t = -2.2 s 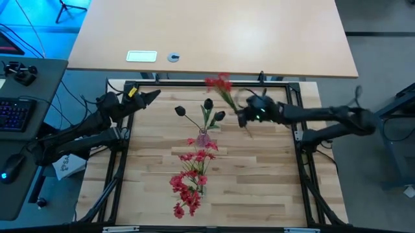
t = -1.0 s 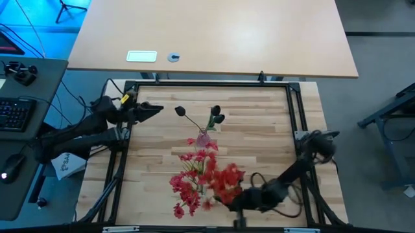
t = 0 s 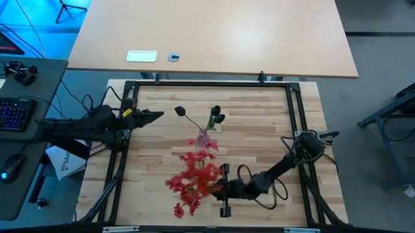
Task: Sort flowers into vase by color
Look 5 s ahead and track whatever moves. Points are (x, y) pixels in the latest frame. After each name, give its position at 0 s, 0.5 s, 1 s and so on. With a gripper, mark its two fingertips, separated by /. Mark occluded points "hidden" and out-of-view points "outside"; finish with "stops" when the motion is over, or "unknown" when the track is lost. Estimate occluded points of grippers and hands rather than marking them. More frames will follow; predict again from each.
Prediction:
red flower bunch: (200, 177) (203, 175) (206, 172) (208, 175) stops
robot's left gripper: (164, 114)/(161, 115) (165, 113)/(163, 115) (165, 113)/(163, 114) (165, 113)/(163, 114) (165, 112)/(163, 114) (163, 110)/(162, 113) (158, 119)/(158, 120) (160, 127)/(160, 127) (162, 128)/(162, 128) (166, 131)/(165, 131) (166, 131)/(166, 131)
robot's right gripper: (202, 187)/(202, 187) (204, 186)/(204, 185) (203, 183)/(203, 179) (204, 199)/(204, 182) (223, 200)/(221, 183) (248, 185)/(248, 177) (265, 136)/(265, 135) (263, 133)/(263, 133) (255, 138)/(255, 138) (268, 136)/(268, 136) (268, 140)/(268, 140)

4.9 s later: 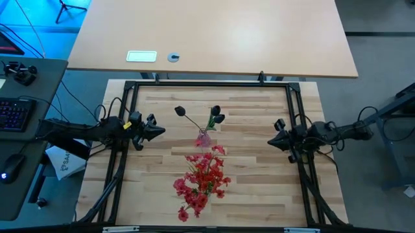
robot's left gripper: (166, 131)/(166, 131) (166, 131)/(166, 131) (166, 131)/(166, 131) (166, 131)/(166, 131) (158, 128)/(158, 128) (153, 123)/(153, 123) (153, 124)/(153, 124) (161, 125)/(161, 125) (163, 128)/(163, 128) stops

